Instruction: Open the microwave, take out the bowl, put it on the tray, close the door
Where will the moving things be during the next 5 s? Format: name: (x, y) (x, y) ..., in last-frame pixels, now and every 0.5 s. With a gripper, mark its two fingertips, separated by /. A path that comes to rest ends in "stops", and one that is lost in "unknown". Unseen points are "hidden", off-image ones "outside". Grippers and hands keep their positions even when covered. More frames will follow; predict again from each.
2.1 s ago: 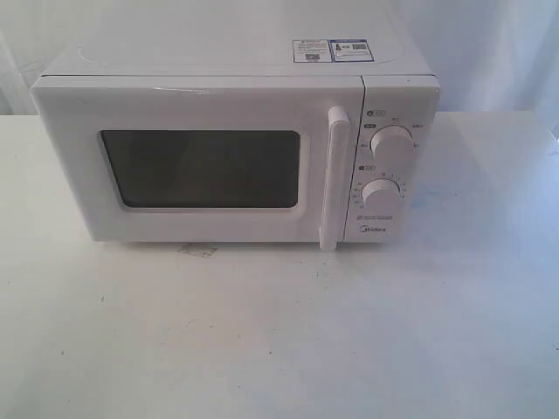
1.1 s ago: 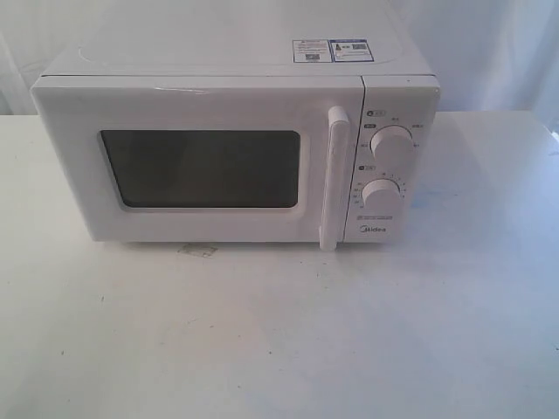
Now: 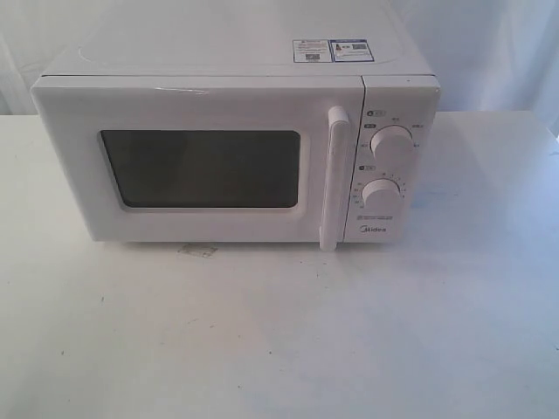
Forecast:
robot's right gripper: outside outside outside outside (538, 186)/(538, 186) (338, 304)/(338, 304) (404, 169)/(404, 169) (354, 238)/(354, 238) (346, 209)/(346, 209) (339, 191)/(364, 163) (335, 174)/(361, 147)

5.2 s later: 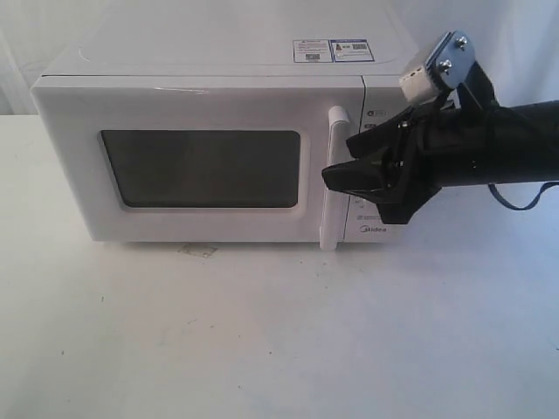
white microwave door: (201, 161) (201, 161) (198, 161) (195, 164) (194, 170) (194, 174) (193, 181) (191, 189) (188, 198) (183, 206) (150, 230)
robot's right gripper: (324, 180)/(347, 149) (329, 182)/(350, 149) (328, 176)/(351, 146) (300, 178)/(318, 150) (298, 174)/(302, 164) (299, 188)/(301, 178) (301, 200)/(312, 173) (328, 224)/(337, 194) (377, 207)/(382, 196) (361, 143)/(361, 143) (305, 199)/(305, 199)

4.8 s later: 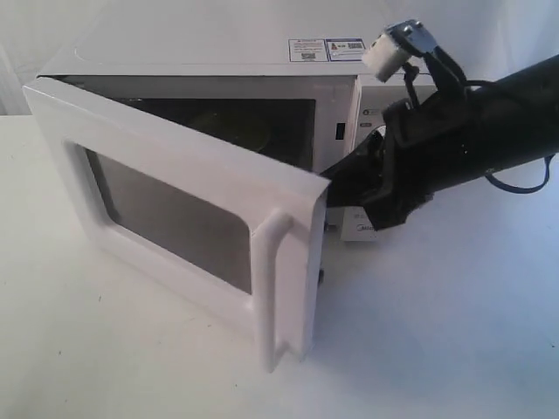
white microwave door: (179, 212) (107, 258) (74, 258) (48, 258) stops
robot's right gripper: (311, 193)/(311, 193) (286, 222)/(286, 222) (264, 210)/(264, 210) (253, 257)/(253, 257) (186, 217)/(186, 217) (172, 248)/(172, 248) (217, 228)/(217, 228) (207, 208)/(205, 191) (219, 190)/(220, 157) (219, 188)/(221, 155) (221, 197)/(220, 161)

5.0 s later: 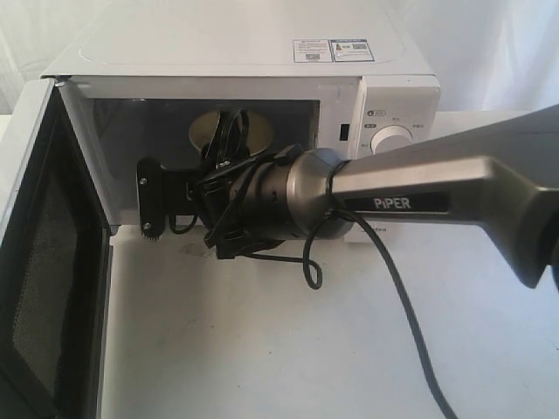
cream bowl: (231, 141) (231, 141) (231, 141) (231, 141) (231, 141) (231, 141) (232, 138) (233, 134) (231, 132) (223, 141) (231, 167)
robot's right gripper: (221, 197)/(220, 161) (226, 193)/(227, 156) (221, 187)/(222, 149) (218, 181)/(221, 144) (209, 176)/(212, 140) (210, 179)/(214, 144) (214, 171)/(219, 137) (219, 175)/(223, 148) (225, 165)/(225, 162) (201, 172)/(202, 168) (197, 193)/(200, 190)

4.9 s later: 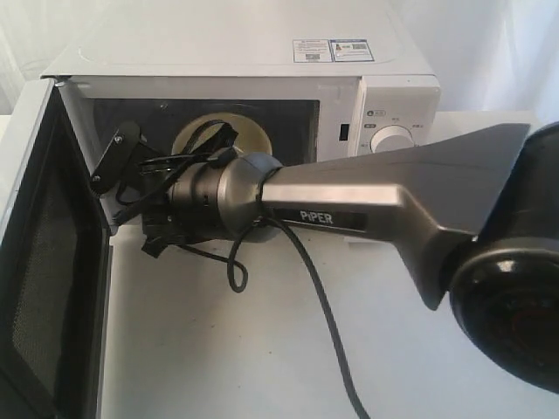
cream bowl: (222, 155) (266, 215) (347, 264) hidden hidden (451, 318) (454, 323) stops
robot's right gripper: (196, 188)/(198, 185) (211, 251)/(213, 248) (340, 317)/(342, 313) (422, 350)/(426, 348) (409, 343)/(412, 340) (405, 338)/(408, 335) (400, 355)/(417, 339) (375, 310)/(398, 295) (452, 296)/(453, 296) (468, 257)/(468, 257) (436, 224)/(436, 224)

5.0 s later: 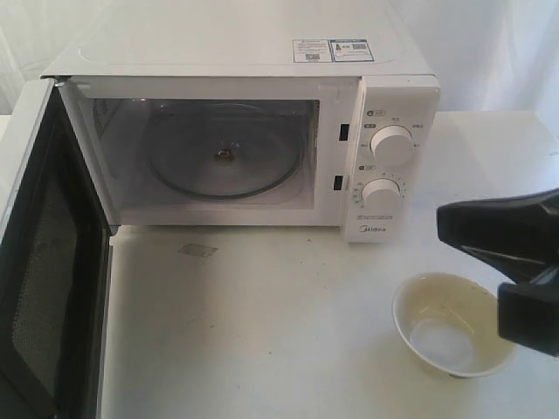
robot's right gripper: (436, 224)/(436, 224) (406, 231)/(406, 231) (382, 240)/(382, 240) (311, 278)/(311, 278) (419, 176)/(419, 176) outside outside outside outside outside outside

